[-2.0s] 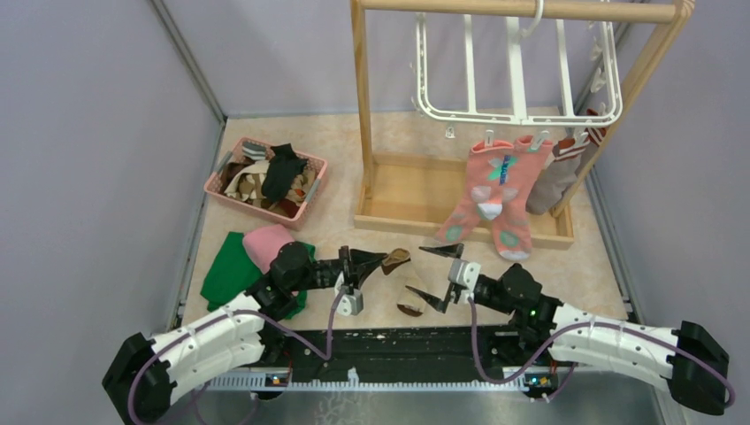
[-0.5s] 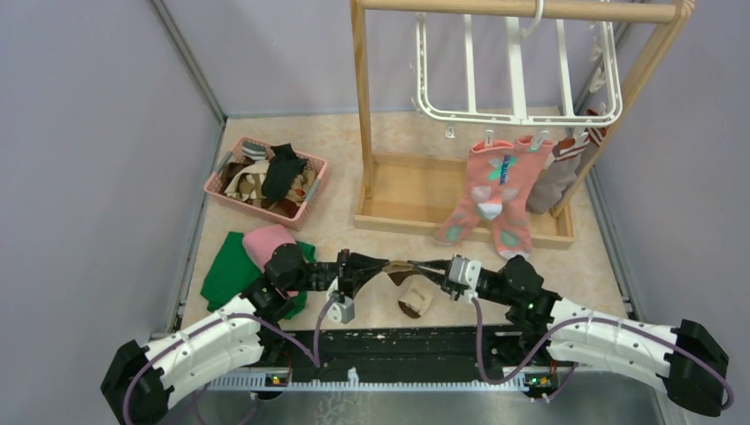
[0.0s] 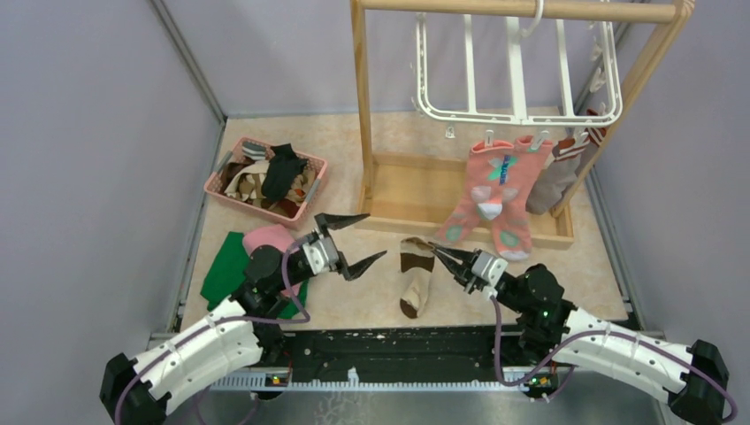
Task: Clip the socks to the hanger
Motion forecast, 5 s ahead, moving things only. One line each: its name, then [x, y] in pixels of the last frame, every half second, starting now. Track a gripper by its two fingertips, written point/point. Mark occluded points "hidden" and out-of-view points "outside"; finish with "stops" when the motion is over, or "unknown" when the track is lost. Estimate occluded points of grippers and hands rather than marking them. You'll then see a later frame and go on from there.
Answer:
brown and cream striped sock: [415, 275] [433, 250] [442, 247] [443, 247] [444, 245] [444, 247] [444, 244] [446, 223] [445, 203] [451, 192] [448, 194]
robot's left gripper: [371, 216]/[387, 250] [398, 173]/[410, 206] [422, 139]/[429, 177] [440, 125]/[447, 157] [450, 120]/[456, 148] [455, 118]/[460, 142] [459, 130]/[459, 134] [458, 130]/[458, 135] stops
robot's right gripper: [427, 243]/[428, 242] [445, 224]/[446, 223] [455, 220]/[456, 218] [456, 220]/[457, 219] [457, 220]/[458, 219] [457, 220]/[459, 219] [458, 220]/[459, 219] [463, 185]/[464, 184] [459, 166]/[461, 165] [463, 159]/[464, 158] [461, 160]/[462, 159]

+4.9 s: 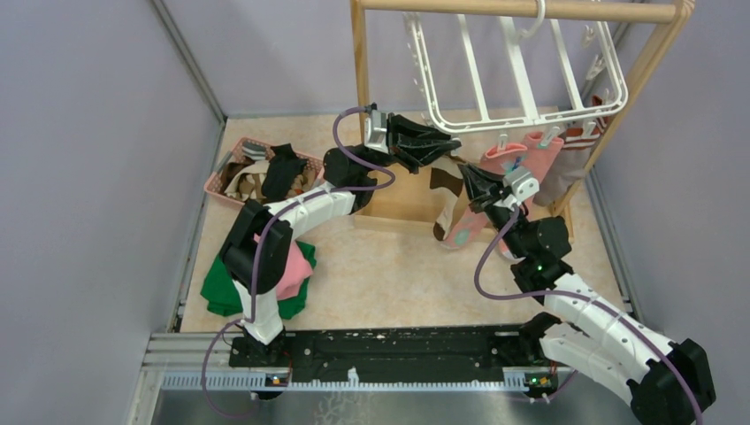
brown and cream striped sock: [448, 195] [451, 190] [454, 191] [457, 191] [457, 190] [457, 188] [451, 180] [445, 175] stops
robot's left gripper: [459, 136]/[460, 140] [459, 136]/[460, 141] [460, 135]/[460, 139] [460, 136]/[460, 140] [460, 134]/[460, 141] [458, 124]/[460, 155] [432, 149]/[438, 186] [401, 181]/[414, 214] [337, 183]/[359, 195] [290, 169]/[318, 166] [262, 166]/[287, 151]
robot's right gripper: [461, 160]/[462, 159] [464, 154]/[466, 153] [467, 155]/[468, 154] [466, 156]/[467, 155] [467, 156]/[469, 155] [468, 156]/[470, 154] [466, 160]/[481, 151] [461, 187]/[488, 169] [435, 218]/[455, 197] [430, 227]/[448, 206] [432, 227]/[450, 207]

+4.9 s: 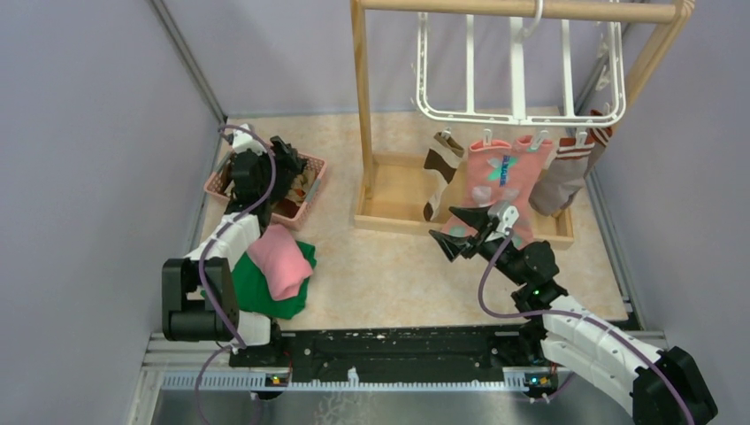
brown and cream striped sock: hidden [247, 179] [249, 175] [250, 170] [253, 164] [278, 162] [332, 190] [379, 232] [390, 235] [387, 231] [422, 264]
robot's left gripper: [267, 161]/[293, 150] [244, 178]/[257, 155] [245, 178]/[250, 160] [243, 169]/[243, 169] [239, 156]/[239, 156] [254, 137]/[254, 137] [328, 169]/[328, 169] [370, 212]/[370, 212] [378, 218]/[378, 218] [377, 205]/[379, 210] [359, 216]/[374, 240]
robot's right gripper: [431, 228]/[449, 207] [432, 228]/[451, 208] [433, 227]/[452, 207] [434, 227]/[453, 206] [434, 226]/[454, 206] [434, 227]/[454, 206] [423, 241]/[437, 214] [405, 272]/[414, 236] [391, 273]/[397, 248] [392, 260]/[393, 259] [417, 244]/[417, 243]

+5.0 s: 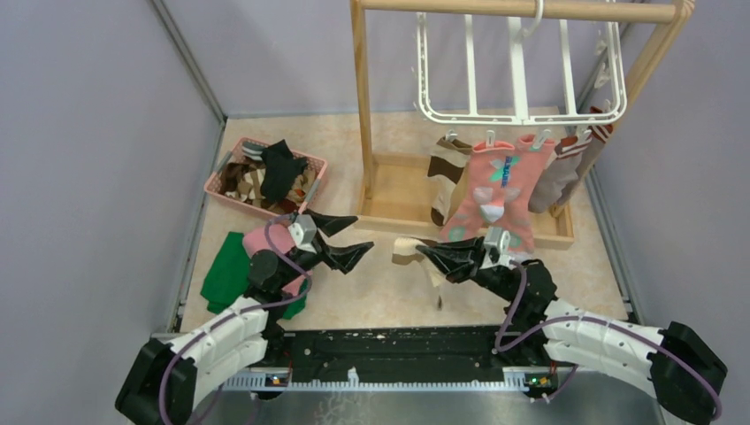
brown and cream striped sock: [423, 264] [422, 249] [421, 246] [421, 249] [420, 246] [410, 239] [404, 241] [408, 244] [411, 245] [417, 250] [412, 258]
robot's left gripper: [358, 218]/[373, 242] [363, 233]/[376, 266] [391, 232]/[399, 257] [401, 231]/[405, 246] [405, 237]/[405, 237] [385, 209]/[385, 209] [396, 219]/[396, 219] [402, 229]/[402, 229] [403, 233]/[403, 233] [379, 232]/[386, 270] [389, 219]/[395, 249]
robot's right gripper: [418, 243]/[418, 242] [424, 233]/[425, 232] [420, 234]/[421, 233] [419, 234]/[420, 233] [421, 234]/[423, 231] [419, 259]/[435, 229] [410, 269]/[423, 237] [405, 247]/[416, 225] [409, 233]/[410, 231] [421, 230]/[422, 228] [417, 234]/[418, 233]

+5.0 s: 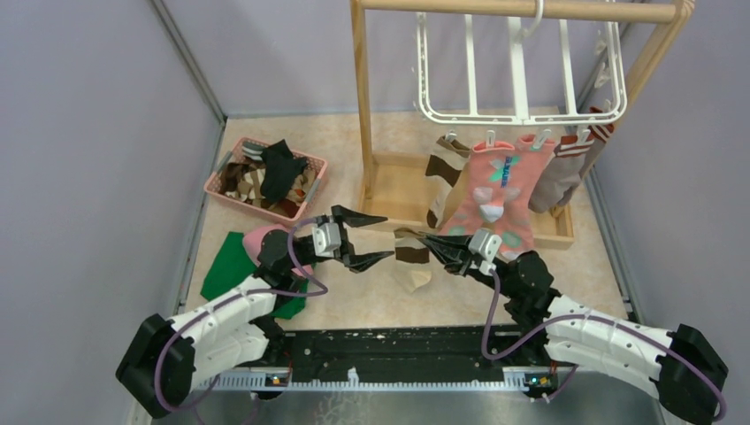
brown and cream striped sock: [445, 177] [447, 177] [447, 177] [446, 177] [451, 179] [457, 181] [473, 185] [486, 188] [488, 189] [486, 190] [475, 190]
brown and cream striped sock: [411, 258] [416, 252] [423, 248] [431, 245] [438, 246] [442, 249] [451, 247] stops
robot's left gripper: [388, 219]/[394, 251] [384, 193]/[397, 229] [388, 162]/[401, 190] [407, 155]/[414, 182] [432, 162]/[433, 169] [444, 177]/[444, 177] [459, 191]/[459, 191] [485, 199]/[485, 199] [494, 196]/[494, 196] [476, 198]/[475, 220] [427, 193]/[432, 226]
robot's right gripper: [417, 234]/[418, 233] [423, 227]/[424, 226] [431, 223]/[432, 221] [445, 222]/[446, 221] [456, 225]/[457, 224] [459, 225]/[460, 224] [470, 222]/[471, 222] [480, 222]/[481, 222] [464, 228]/[465, 227] [477, 220]/[478, 219] [478, 219]/[480, 219]

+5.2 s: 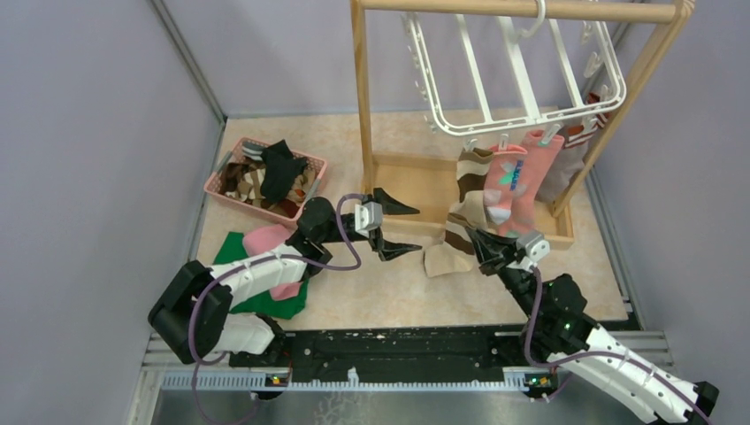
brown and cream striped sock: [471, 190] [456, 187] [451, 183] stops
brown and cream striped sock: [452, 249] [440, 252] [430, 254] [428, 255] [428, 255] [428, 255] [428, 255] [420, 261] [410, 270] [403, 269] [398, 265]
robot's left gripper: [420, 212]/[422, 246] [423, 226]/[422, 252] [421, 229]/[421, 242] [421, 236]/[421, 244] [422, 237]/[422, 245] [422, 235]/[423, 243] [423, 237]/[424, 242] [417, 246]/[417, 246] [407, 254]/[407, 254] [396, 245]/[396, 245] [399, 256]/[399, 256]
robot's right gripper: [467, 225]/[468, 224] [437, 239]/[438, 237] [435, 238]/[436, 237] [436, 236]/[436, 235] [434, 236]/[435, 234] [434, 236]/[434, 234] [433, 236]/[434, 234] [429, 233]/[442, 220] [414, 217]/[425, 206] [415, 217]/[420, 212] [393, 228]/[396, 224]

